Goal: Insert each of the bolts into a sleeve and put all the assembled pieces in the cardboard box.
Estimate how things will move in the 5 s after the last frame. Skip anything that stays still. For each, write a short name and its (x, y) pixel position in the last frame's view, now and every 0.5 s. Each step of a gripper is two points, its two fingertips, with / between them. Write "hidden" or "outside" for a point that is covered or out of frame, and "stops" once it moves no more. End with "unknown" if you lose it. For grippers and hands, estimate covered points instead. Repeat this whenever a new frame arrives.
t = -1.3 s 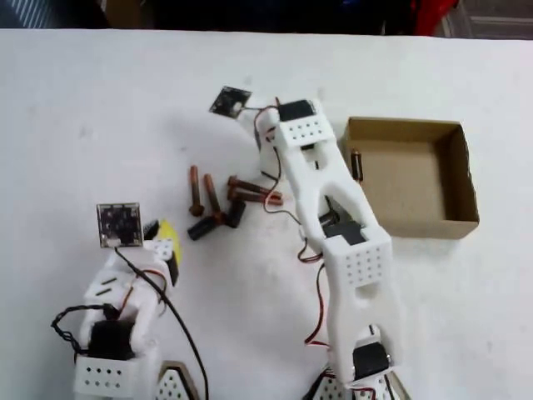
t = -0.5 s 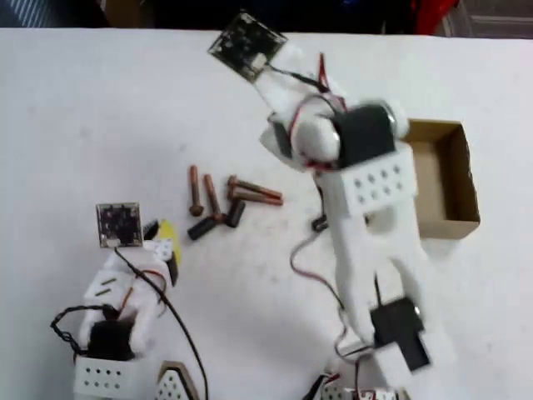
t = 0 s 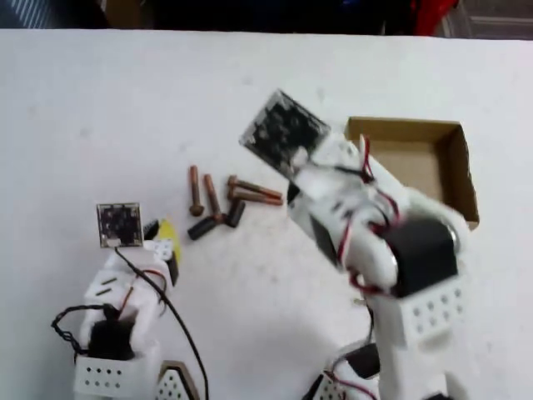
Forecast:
black sleeve: hidden hidden hidden (313, 217) (311, 217) (310, 218) (293, 216) (294, 208) (296, 205) (298, 207) (299, 209)
left gripper: (157, 220)/(164, 219) (158, 222)/(165, 221) (158, 224)/(165, 224) (159, 227)/(166, 226) (163, 234)/(170, 234) (167, 241)/(174, 242) (167, 235)/(173, 236) (171, 224)/(179, 227) (179, 210)/(189, 214) (194, 196)/(208, 202) (198, 191)/(215, 197)
right gripper: (298, 177)/(315, 168) (300, 189)/(317, 181) (302, 200)/(319, 194) (304, 211)/(321, 207) (302, 212)/(319, 208) (300, 214)/(317, 209) (281, 212)/(300, 204) (281, 204)/(300, 196) (284, 202)/(303, 193) (286, 203)/(305, 195) (287, 204)/(306, 196)

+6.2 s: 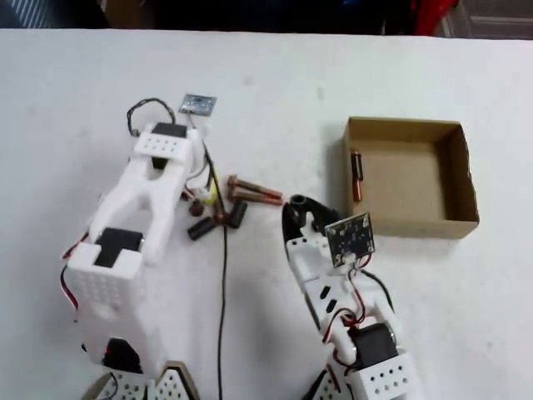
copper bolt: (196, 191) (195, 191) (185, 178) (160, 155) (147, 167) (144, 198) (143, 226) (146, 237) (146, 245) stops
left gripper: (189, 193)/(210, 200) (190, 194)/(204, 200) (180, 180)/(191, 185) (152, 158)/(164, 165) (134, 173)/(144, 182) (125, 208)/(132, 220) (122, 225)/(124, 238) (127, 236)/(129, 247) (126, 233)/(128, 246) (127, 229)/(131, 242) (131, 232)/(139, 242)

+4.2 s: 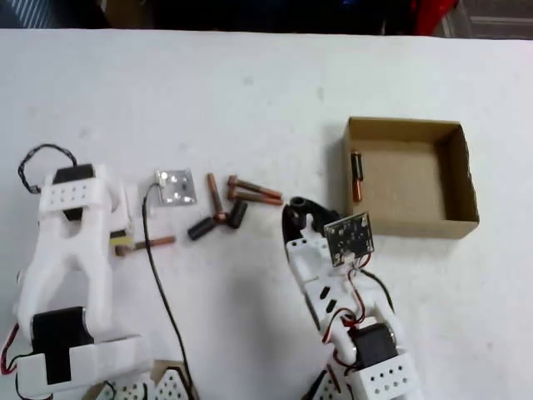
left gripper: (124, 227)/(127, 242) (129, 231)/(134, 242) (133, 234)/(142, 242) (137, 237)/(150, 242) (133, 235)/(145, 236) (133, 235)/(149, 230) (127, 238)/(181, 200) (119, 248)/(147, 221) (121, 254)/(149, 222) (122, 256)/(149, 221) (121, 254)/(144, 225)

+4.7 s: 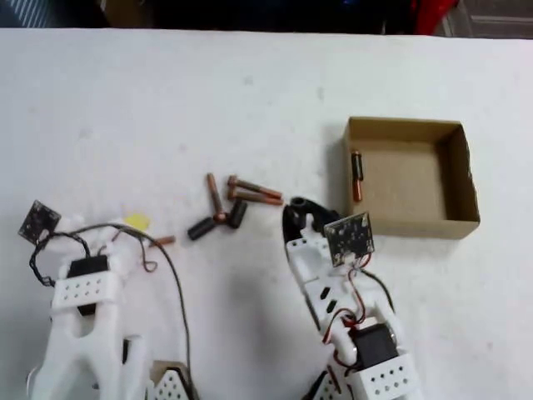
copper bolt: (145, 245) (143, 247) (141, 249) (137, 253) (131, 257) (132, 258) (146, 247) (152, 207) (152, 166) (180, 152) (203, 152)
black sleeve: (298, 212) (298, 212) (298, 212) (298, 212) (298, 212) (298, 212) (298, 212) (290, 216) (265, 229) (248, 234) (242, 230)
left gripper: (122, 256)/(149, 221) (120, 253)/(140, 227) (119, 251)/(131, 234) (117, 248)/(125, 238) (113, 245)/(125, 237) (119, 243)/(132, 237) (136, 230)/(149, 227) (144, 191)/(158, 189) (146, 157)/(160, 154) (173, 149)/(190, 148) (196, 150)/(216, 151)
right gripper: (287, 207)/(306, 199) (287, 207)/(306, 199) (287, 207)/(306, 199) (287, 207)/(306, 199) (287, 207)/(306, 199) (287, 207)/(306, 199) (287, 207)/(306, 199) (279, 212)/(298, 204) (253, 226)/(271, 216) (235, 232)/(253, 219) (230, 228)/(248, 214)

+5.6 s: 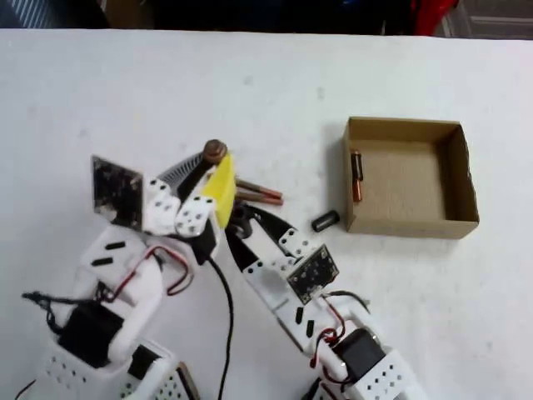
copper bolt: (215, 155) (218, 168) (225, 177) (231, 187) (236, 197) (241, 207) (246, 210) (251, 211) (281, 206) (311, 201) (334, 187)
black sleeve: (241, 223) (242, 222) (244, 221) (243, 222) (243, 222) (245, 220) (248, 219) (252, 217) (282, 209) (311, 201) (334, 189)
left gripper: (207, 152)/(229, 153) (210, 165)/(231, 166) (217, 173)/(238, 174) (223, 183)/(244, 185) (228, 189)/(256, 197) (232, 193)/(268, 208) (210, 177)/(234, 188) (182, 157)/(189, 161) (149, 177)/(156, 181) (117, 198)/(123, 200) (122, 219)/(129, 220)
right gripper: (228, 221)/(248, 207) (230, 220)/(249, 206) (232, 219)/(252, 205) (231, 221)/(250, 206) (232, 220)/(251, 206) (233, 219)/(253, 206) (237, 217)/(258, 205) (242, 215)/(264, 204) (270, 205)/(292, 196) (299, 195)/(321, 188) (323, 185)/(344, 179)

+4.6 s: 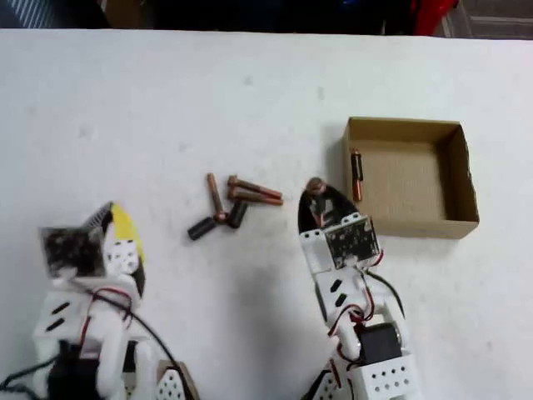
copper bolt: (317, 200) (338, 184) (358, 168) hidden (382, 166) (378, 167) (373, 169) hidden hidden hidden (376, 168)
black sleeve: (317, 199) (339, 186) (360, 173) hidden hidden hidden (371, 164) hidden hidden hidden (376, 160)
left gripper: (111, 202)/(117, 204) (125, 223)/(132, 225) (140, 244)/(147, 245) (141, 259)/(148, 260) stops
right gripper: (305, 193)/(326, 187) (328, 182)/(348, 177) (351, 172)/(370, 167) (385, 162)/(400, 163) (376, 158)/(391, 160) (369, 161)/(387, 161) (362, 164)/(384, 162) (354, 177)/(372, 169) (345, 193)/(357, 179) (336, 209)/(343, 189) (329, 222)/(324, 203)

